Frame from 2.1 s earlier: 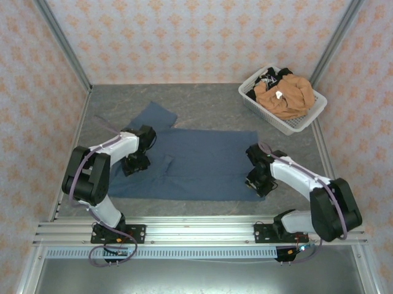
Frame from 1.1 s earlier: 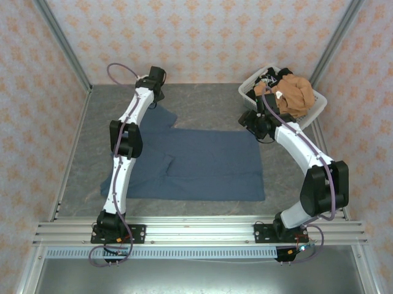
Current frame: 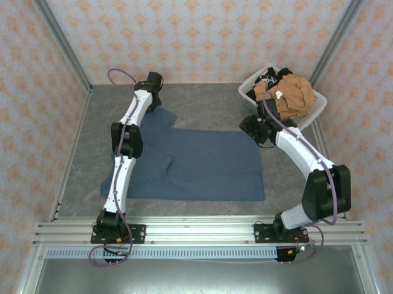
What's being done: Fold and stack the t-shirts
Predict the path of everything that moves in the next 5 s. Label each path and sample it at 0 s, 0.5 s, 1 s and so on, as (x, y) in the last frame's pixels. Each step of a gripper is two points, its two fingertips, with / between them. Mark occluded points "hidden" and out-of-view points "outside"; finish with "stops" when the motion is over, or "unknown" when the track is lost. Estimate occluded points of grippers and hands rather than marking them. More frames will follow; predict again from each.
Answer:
blue t-shirt: (181, 160) (181, 161) (181, 161) (181, 161) (181, 161) (181, 161) (181, 161) (182, 161) (186, 160) (190, 162) (192, 168)
robot's left gripper: (147, 108)/(147, 108) (152, 106)/(152, 106) (153, 111)/(153, 111) (152, 106)/(152, 106) (151, 113)/(151, 113) (151, 112)/(151, 112) (150, 111)/(150, 111) (150, 112)/(150, 112) (154, 111)/(154, 111) (152, 112)/(152, 112) (132, 135)/(132, 135)
robot's right gripper: (244, 126)/(251, 133) (252, 128)/(259, 133) (254, 124)/(260, 129) (256, 122)/(263, 127) (270, 115)/(276, 121) (255, 123)/(264, 129) (252, 131)/(259, 136) (254, 132)/(259, 135) (261, 132)/(261, 132) (265, 129)/(265, 129) (268, 139)/(268, 139)

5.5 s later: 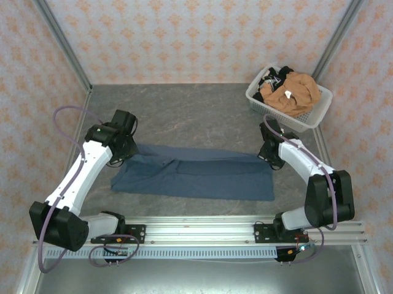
robot's left gripper: (125, 154)/(125, 154) (124, 169)/(124, 169) (124, 170)/(124, 170) (128, 181)/(128, 181) (130, 184)/(130, 184) (139, 183)/(139, 183) (151, 180)/(151, 180) (140, 175)/(140, 175) (132, 163)/(132, 163) (125, 166)/(125, 166) (121, 167)/(123, 166)
robot's right gripper: (272, 159)/(272, 159) (273, 166)/(273, 166) (274, 168)/(274, 168) (275, 167)/(281, 170) (267, 174)/(271, 177) (265, 175)/(270, 178) (265, 172)/(270, 175) (264, 171)/(269, 174) (264, 175)/(268, 177) stops

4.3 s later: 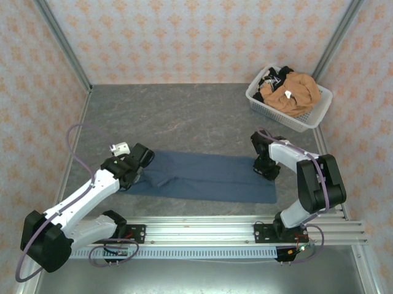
blue t-shirt: (195, 176) (195, 176) (195, 176) (195, 176) (197, 169) (201, 152) (205, 148) (206, 148) (206, 148) (207, 144) (208, 143)
robot's left gripper: (125, 167)/(125, 167) (125, 164)/(125, 164) (116, 165)/(125, 159) (141, 177)/(143, 175) (145, 170)/(146, 168) (156, 130)/(158, 128) (175, 101)/(181, 95) (173, 129)/(176, 124) (172, 127)/(175, 122) (191, 114)/(194, 110) (186, 113)/(194, 105)
robot's right gripper: (264, 175)/(268, 177) (265, 175)/(268, 177) (265, 173)/(270, 176) (263, 167)/(267, 170) (266, 171)/(270, 172) (257, 178)/(261, 180) (243, 178)/(248, 182) (231, 160)/(234, 161) (227, 163)/(230, 164) (220, 166)/(223, 168) (223, 160)/(229, 165)

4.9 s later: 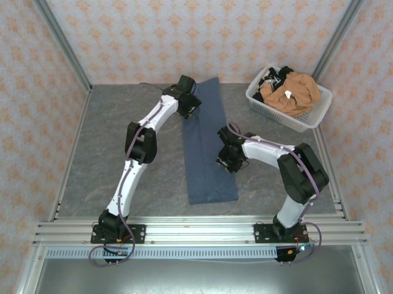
blue t-shirt: (208, 143) (207, 143) (207, 143) (207, 143) (207, 142) (206, 142) (205, 141) (204, 129) (204, 123) stops
robot's left gripper: (190, 113)/(197, 105) (175, 141)/(184, 134) (182, 203)/(193, 198) (189, 203)/(193, 201) (197, 196)/(197, 196) (189, 203)/(189, 203) (188, 195)/(188, 195) (188, 162)/(188, 162) (187, 129)/(187, 129) (186, 122)/(186, 122) (177, 127)/(188, 121)
robot's right gripper: (221, 164)/(226, 167) (231, 159)/(240, 165) (234, 190)/(244, 196) (233, 192)/(242, 197) (234, 197)/(237, 198) (229, 200)/(229, 200) (231, 193)/(231, 193) (230, 163)/(230, 163) (225, 127)/(225, 127) (223, 123)/(223, 123) (218, 116)/(229, 121)

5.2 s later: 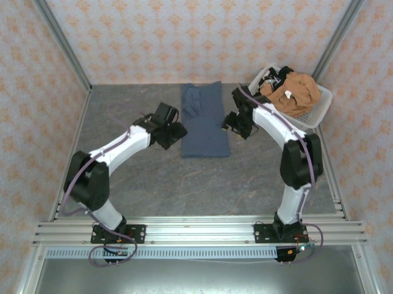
blue t-shirt: (204, 121) (204, 121) (203, 119) (201, 118) (204, 148) (200, 158) (198, 158) (197, 153) (197, 151) stops
robot's left gripper: (173, 141)/(183, 134) (182, 160)/(188, 152) (186, 151)/(187, 151) (183, 148)/(183, 148) (183, 176)/(183, 176) (177, 169)/(177, 169) (173, 151)/(173, 151) (177, 131)/(177, 131) (165, 132)/(175, 124) (185, 182)/(192, 170) (194, 181)/(197, 169)
robot's right gripper: (226, 129)/(237, 135) (225, 151)/(235, 158) (224, 151)/(227, 153) (224, 147)/(224, 147) (227, 178)/(227, 178) (229, 169)/(229, 169) (224, 148)/(224, 148) (218, 131)/(218, 131) (220, 124)/(230, 132) (229, 155)/(239, 165) (226, 152)/(234, 163)

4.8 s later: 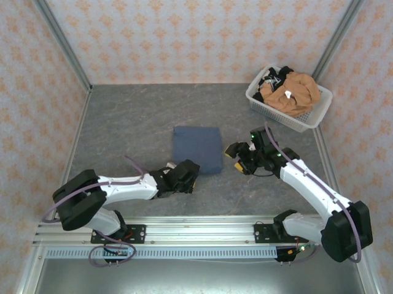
blue t-shirt: (197, 151) (194, 146) (190, 140) (145, 124) (126, 105) (126, 102) stops
robot's left gripper: (193, 181)/(197, 169) (197, 176)/(199, 168) (190, 160)/(190, 160) (147, 142)/(147, 142) (125, 122)/(125, 122) (124, 123)/(126, 115) (113, 129)/(123, 109) (91, 158)/(113, 145) (107, 155)/(129, 149) (112, 143)/(133, 138) (114, 140)/(136, 137)
robot's right gripper: (227, 154)/(235, 164) (227, 154)/(235, 165) (227, 154)/(234, 165) (226, 154)/(234, 165) (224, 150)/(232, 161) (222, 141)/(230, 152) (234, 114)/(244, 130) (274, 130)/(295, 143) (283, 151)/(303, 161) (275, 136)/(295, 145) (269, 133)/(289, 140)

